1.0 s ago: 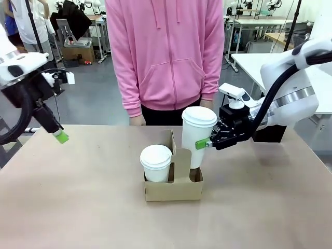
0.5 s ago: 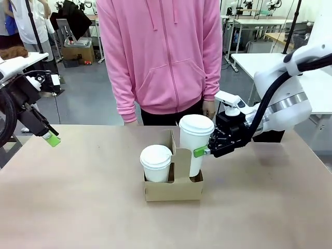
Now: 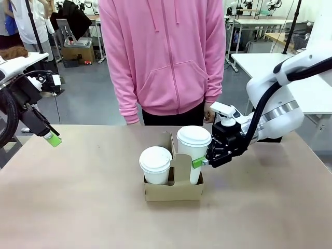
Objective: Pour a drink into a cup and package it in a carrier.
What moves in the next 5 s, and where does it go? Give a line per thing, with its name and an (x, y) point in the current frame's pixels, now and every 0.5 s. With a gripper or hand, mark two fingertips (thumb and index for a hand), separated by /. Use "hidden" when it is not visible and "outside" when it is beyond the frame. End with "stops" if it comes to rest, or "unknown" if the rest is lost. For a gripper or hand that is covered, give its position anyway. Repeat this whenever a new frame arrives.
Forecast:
white lidded paper cup: (192, 154) (190, 161) (188, 165) (189, 166) (189, 167) (189, 167) (189, 167) (189, 167) (189, 167) (188, 152) (187, 133)
white lidded paper cup: (156, 169) (157, 168) (157, 168) (157, 168) (157, 168) (157, 168) (157, 168) (157, 168) (157, 168) (159, 154) (163, 138)
brown cardboard cup carrier: (173, 174) (173, 174) (173, 174) (173, 174) (173, 174) (173, 174) (173, 174) (173, 174) (173, 174) (174, 160) (175, 144)
hand on the left: (142, 133)/(138, 139) (147, 127)/(143, 132) (151, 125)/(146, 128) (151, 124)/(146, 128) (151, 124)/(146, 127) (150, 124)/(146, 127) (149, 124)/(145, 127) (150, 124)/(146, 127) (165, 100)/(162, 105) (171, 95)/(168, 99) (176, 94)/(171, 97)
hand on the right: (205, 117)/(208, 122) (211, 121)/(214, 125) (215, 121)/(218, 126) (215, 122)/(218, 126) (216, 122)/(219, 126) (215, 123)/(218, 126) (214, 123)/(217, 126) (214, 123)/(217, 126) (213, 123)/(216, 126) (210, 119)/(213, 122) (208, 113)/(209, 117)
robot's right gripper: (179, 153)/(192, 165) (177, 160)/(190, 173) (176, 163)/(188, 177) (179, 162)/(194, 178) (196, 151)/(210, 167) (240, 139)/(251, 151) (272, 149)/(276, 157) stops

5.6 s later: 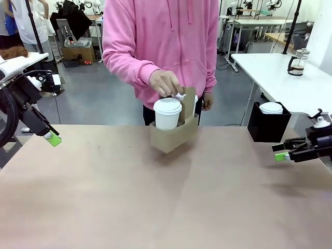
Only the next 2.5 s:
white lidded paper cup: (185, 111) (213, 84) (253, 68) (293, 63) (303, 66) (303, 66)
white lidded paper cup: (167, 118) (216, 90) (268, 72) (310, 64) (318, 66) (318, 66)
brown cardboard cup carrier: (175, 124) (214, 96) (260, 75) (301, 66) (309, 68) (309, 68)
hand on the left: (182, 93)/(175, 95) (224, 64)/(221, 68) (272, 51)/(270, 55) (315, 46)/(315, 49) (315, 56)/(316, 58) (272, 81)/(269, 86)

